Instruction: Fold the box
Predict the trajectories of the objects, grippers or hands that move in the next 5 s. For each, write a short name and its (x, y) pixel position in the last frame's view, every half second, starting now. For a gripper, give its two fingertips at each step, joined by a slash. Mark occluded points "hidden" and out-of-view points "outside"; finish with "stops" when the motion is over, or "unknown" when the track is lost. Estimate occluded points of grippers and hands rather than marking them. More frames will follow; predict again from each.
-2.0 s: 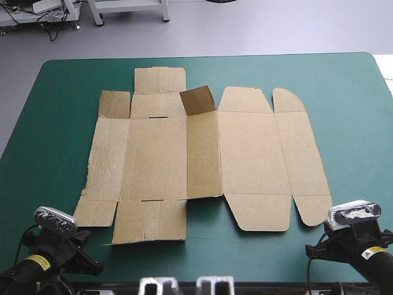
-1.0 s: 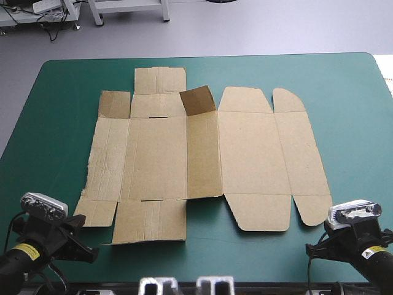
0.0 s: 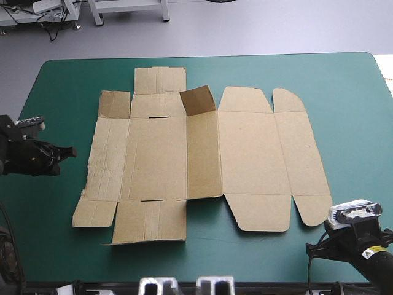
brown cardboard box: (202, 157) (202, 157) (202, 157) (203, 157) (206, 157) (208, 157) (209, 158) (211, 149) (197, 166) (202, 172) (201, 178)
left gripper: (69, 152)/(66, 156) (71, 164)/(68, 167) (80, 170)/(69, 178) (95, 167)/(81, 176) (111, 165)/(97, 173) (120, 167)/(115, 171) (120, 173)/(117, 174) (124, 137)/(121, 139) (154, 114)/(152, 112) (175, 110)/(175, 108) (172, 117)/(171, 115)
right gripper: (328, 228)/(331, 227) (328, 228)/(331, 227) (328, 228)/(331, 227) (328, 228)/(331, 227) (328, 228)/(331, 227) (328, 228)/(331, 227) (328, 228)/(331, 227) (328, 228)/(331, 227) (328, 228)/(331, 227) (334, 212)/(337, 210) (341, 185)/(345, 183)

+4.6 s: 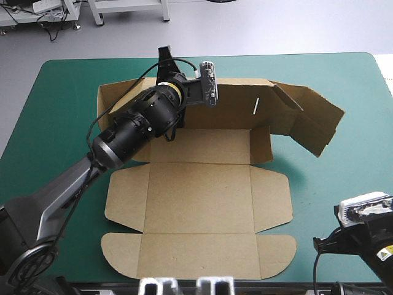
brown cardboard box: (204, 172) (201, 179) (200, 181) (200, 182) (199, 183) stops
left gripper: (179, 110)/(178, 108) (170, 118)/(170, 116) (169, 120)/(168, 118) (167, 122)/(167, 119) (166, 124)/(165, 121) (165, 124)/(165, 121) (165, 123)/(165, 121) (167, 122)/(166, 120) stops
right gripper: (335, 209)/(338, 206) (343, 181)/(346, 179) (320, 149)/(322, 147) (297, 118)/(297, 115) (273, 87)/(273, 84) (272, 97)/(271, 94) (271, 110)/(270, 107) (268, 128)/(267, 125) (261, 140)/(260, 137) (258, 146)/(257, 143) (253, 140)/(253, 137)

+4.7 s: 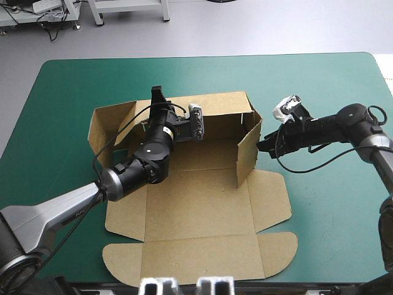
brown cardboard box: (195, 184) (197, 183) (199, 183) (199, 183) (206, 188) (209, 189) (215, 192) (221, 195) (217, 192) (213, 189) (213, 189)
left gripper: (168, 122)/(168, 119) (169, 122)/(168, 119) (170, 123)/(169, 117) (175, 131)/(174, 107) (184, 128)/(181, 100) (171, 114)/(166, 87) (129, 112)/(126, 96) (86, 109)/(86, 104) (79, 113)/(79, 110) (80, 116)/(80, 113) (78, 123)/(78, 120)
right gripper: (257, 147)/(257, 144) (251, 136)/(250, 133) (245, 127)/(245, 123) (245, 126)/(245, 123) (246, 125)/(247, 122) (248, 125)/(249, 122) (252, 128)/(254, 125) (256, 130)/(259, 129) (255, 128)/(260, 128) (256, 113)/(264, 113) (254, 103)/(270, 104)

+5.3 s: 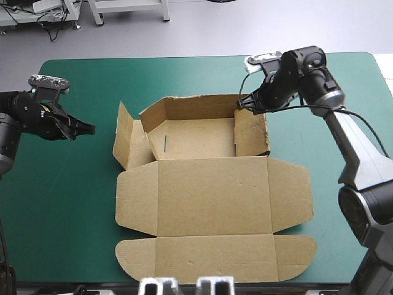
brown cardboard box: (213, 189) (213, 189) (213, 189) (223, 184) (235, 150) (233, 109) (229, 108) (225, 116) (221, 117) (217, 113) (213, 111)
left gripper: (76, 130)/(76, 127) (75, 130)/(76, 128) (75, 131)/(75, 128) (76, 115)/(76, 112) (80, 98)/(79, 100) (100, 89)/(100, 92) (115, 80)/(115, 83) (119, 76)/(119, 79) (122, 75)/(122, 78) (127, 75)/(127, 78) (131, 75)/(131, 79)
right gripper: (251, 112)/(270, 113) (253, 120)/(267, 120) (255, 128)/(263, 127) (256, 119)/(261, 118) (276, 79)/(281, 78) (303, 53)/(307, 53) (296, 50)/(301, 50) (282, 52)/(287, 52) (272, 51)/(277, 51) (263, 48)/(268, 48) (257, 47)/(262, 47)

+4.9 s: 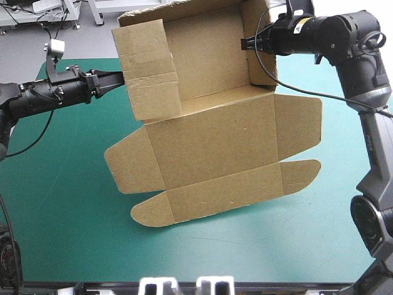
brown cardboard box: (214, 111) (212, 112) (205, 111) (203, 118) (199, 140) (199, 163) (202, 184) (204, 192) (204, 192) stops
left gripper: (130, 75)/(130, 79) (136, 75)/(136, 79) (136, 75)/(136, 80) (140, 77)/(139, 87) (143, 94)/(137, 100) (147, 113)/(140, 115) (153, 130)/(148, 131) (156, 137)/(152, 137) (161, 142)/(148, 139) (165, 138)/(146, 134) (168, 108)/(148, 107)
right gripper: (257, 46)/(262, 46) (255, 49)/(260, 49) (251, 49)/(256, 49) (249, 58)/(253, 58) (247, 74)/(252, 74) (247, 95)/(252, 95) (248, 119)/(253, 118) (248, 130)/(253, 130) (244, 134)/(257, 131) (241, 132)/(260, 127) (247, 110)/(266, 106)

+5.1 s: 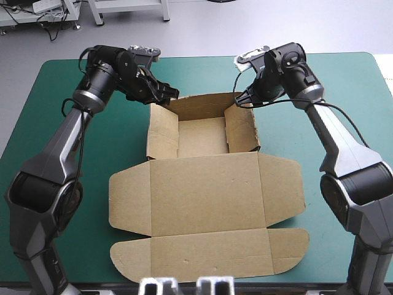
brown cardboard box: (206, 190) (206, 190) (239, 181) (272, 172) (311, 176) (325, 184) stops
left gripper: (168, 104)/(149, 103) (133, 72)/(114, 71) (113, 113)/(104, 113) (94, 154)/(94, 157) (81, 177)/(88, 181) (79, 170)/(86, 174) (76, 165)/(82, 168) (85, 190)/(90, 193) (93, 210)/(97, 212) (96, 216)/(100, 218) (98, 216)/(101, 218)
right gripper: (248, 107)/(266, 104) (251, 95)/(269, 93) (283, 96)/(296, 95) (315, 97)/(323, 97) (363, 114)/(369, 114) (386, 122)/(392, 124) (391, 104)/(392, 107) (376, 142)/(389, 142) (347, 193)/(357, 191) (331, 214)/(336, 213) (327, 214)/(332, 213)

